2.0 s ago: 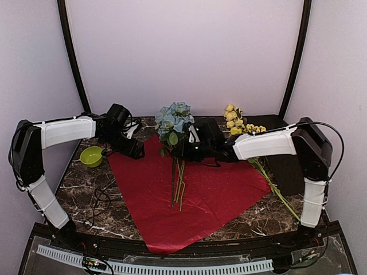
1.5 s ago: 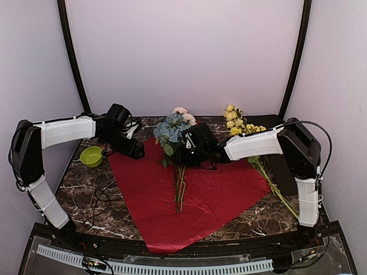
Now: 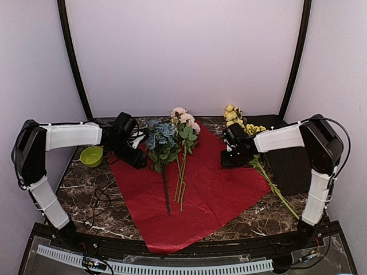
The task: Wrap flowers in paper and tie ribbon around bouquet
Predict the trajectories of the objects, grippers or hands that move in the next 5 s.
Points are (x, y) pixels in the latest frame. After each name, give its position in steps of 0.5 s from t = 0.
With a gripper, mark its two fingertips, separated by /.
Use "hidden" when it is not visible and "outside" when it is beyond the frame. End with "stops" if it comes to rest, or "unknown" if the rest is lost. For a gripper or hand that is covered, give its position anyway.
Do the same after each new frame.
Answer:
red wrapping paper: (184, 184) (184, 184) (184, 184) (184, 184) (185, 181) (187, 176) (189, 173) stops
robot's left gripper: (134, 159)/(147, 166) (156, 200)/(152, 224) (150, 228)/(137, 249) (151, 224)/(144, 238) (152, 227)/(152, 228) (162, 196)/(162, 196) (159, 182)/(159, 182) (156, 180)/(157, 181) (134, 169)/(144, 176) (133, 186)/(141, 188) (125, 187)/(138, 192)
robot's right gripper: (222, 163)/(230, 162) (200, 173)/(207, 169) (194, 192)/(201, 187) (193, 194)/(200, 188) (193, 195)/(200, 189) (195, 186)/(201, 181) (195, 198)/(202, 193) (197, 202)/(197, 202) (201, 199)/(201, 199) (204, 201)/(205, 201) (205, 194)/(205, 194)

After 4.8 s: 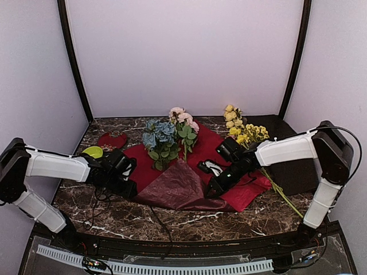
robot's left gripper: (126, 190)/(136, 193) (140, 173)/(151, 181) (148, 188)/(158, 197) (154, 200)/(154, 201) (153, 200)/(153, 200) (154, 199)/(154, 199) (154, 199)/(155, 199) (154, 199)/(154, 199) (153, 198)/(155, 200) (132, 180)/(143, 180) (124, 194)/(134, 190)
robot's right gripper: (206, 197)/(206, 197) (205, 192)/(205, 192) (205, 192)/(205, 192) (206, 193)/(209, 192) (215, 207)/(220, 206) (223, 209)/(223, 209) (240, 203)/(245, 202) (192, 192)/(195, 190) (179, 203)/(180, 203) stops

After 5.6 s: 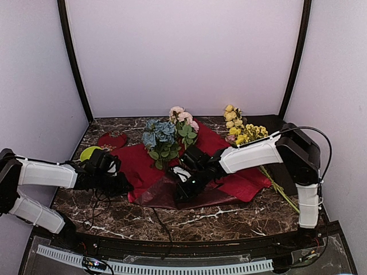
blue flower stem: (162, 147) (162, 146) (162, 146) (162, 146) (163, 145) (165, 145) (168, 145) (170, 144) stops
red wrapping paper: (189, 170) (189, 169) (190, 169) (193, 168) (201, 169) (204, 170) stops
robot's left gripper: (131, 189)/(133, 188) (129, 185)/(133, 184) (130, 183)/(131, 183) (137, 174)/(138, 174) (157, 163)/(157, 163) (163, 163)/(163, 163) (179, 163)/(179, 163) (182, 169)/(183, 169) (183, 167)/(183, 167) (183, 166)/(184, 166) (177, 154)/(186, 157)
robot's right gripper: (175, 202)/(176, 201) (171, 199)/(172, 198) (164, 195)/(166, 195) (164, 197)/(165, 196) (164, 196)/(166, 196) (179, 196)/(181, 196) (180, 196)/(182, 196) (185, 178)/(188, 178) (176, 176)/(184, 176) (179, 177)/(181, 177) (185, 180)/(185, 180)

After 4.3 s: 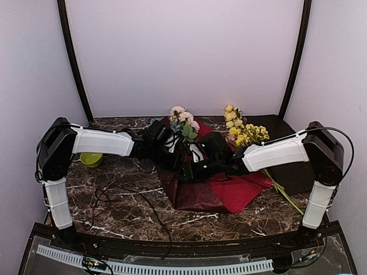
robot's left gripper: (183, 167)/(183, 167) (182, 164)/(184, 164) (178, 149)/(186, 157) (188, 188)/(191, 199) (189, 197)/(191, 208) (188, 201)/(190, 212) (188, 190)/(191, 199) (181, 191)/(184, 197) (183, 193)/(186, 200) (183, 203)/(186, 210) (183, 180)/(186, 186)
robot's right gripper: (175, 177)/(180, 177) (182, 177)/(182, 177) (187, 181)/(187, 181) (187, 181)/(187, 181) (190, 177)/(190, 177) (198, 184)/(198, 184) (200, 188)/(200, 188) (200, 189)/(201, 189) (200, 182)/(205, 183) (205, 181)/(205, 181) (206, 183)/(206, 183)

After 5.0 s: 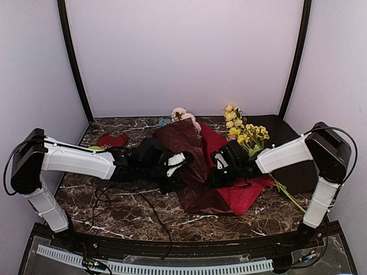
blue flower stem: (175, 146) (176, 147) (175, 150) (176, 151) (177, 151) stops
pink flower bunch: (189, 139) (189, 139) (189, 142) (190, 143) (191, 143) (192, 144) stops
red wrapping paper: (205, 169) (205, 170) (206, 174) (207, 175) (209, 176) (210, 177) stops
robot's left gripper: (183, 180)/(186, 186) (184, 187)/(187, 193) (190, 201)/(192, 207) (154, 148)/(163, 152) (146, 144)/(155, 143) (153, 141)/(160, 145) (159, 138)/(165, 143) (163, 144)/(163, 144) (160, 142)/(160, 142) stops
robot's right gripper: (206, 183)/(206, 183) (206, 185)/(206, 185) (207, 189)/(207, 189) (208, 191)/(208, 191) (209, 192)/(209, 192) (211, 193)/(212, 193) (213, 195)/(213, 195) (214, 196)/(214, 196) (213, 190)/(213, 190) stops

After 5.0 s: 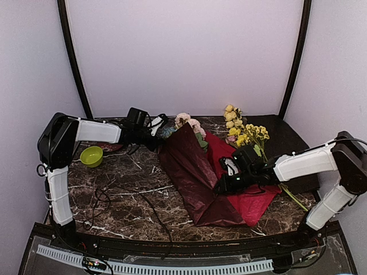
red wrapping paper: (213, 177) (214, 178) (214, 178) (214, 178) (214, 178) (213, 178) (210, 175) (204, 173) (198, 172) stops
robot's left gripper: (162, 141)/(162, 141) (147, 126)/(156, 131) (193, 161)/(198, 171) (200, 189)/(203, 198) (201, 193)/(202, 203) (201, 195)/(202, 204) (201, 195)/(202, 205) (203, 196)/(203, 205) (204, 197)/(205, 206) (201, 196)/(203, 207) (199, 195)/(202, 205)
robot's right gripper: (214, 191)/(214, 191) (218, 197)/(218, 197) (217, 195)/(218, 195) (217, 194)/(219, 194) (243, 172)/(259, 179) (258, 190)/(275, 203) (261, 187)/(262, 188) (237, 170)/(237, 170) (210, 157)/(210, 157) (199, 163)/(199, 163) (201, 162)/(210, 163)

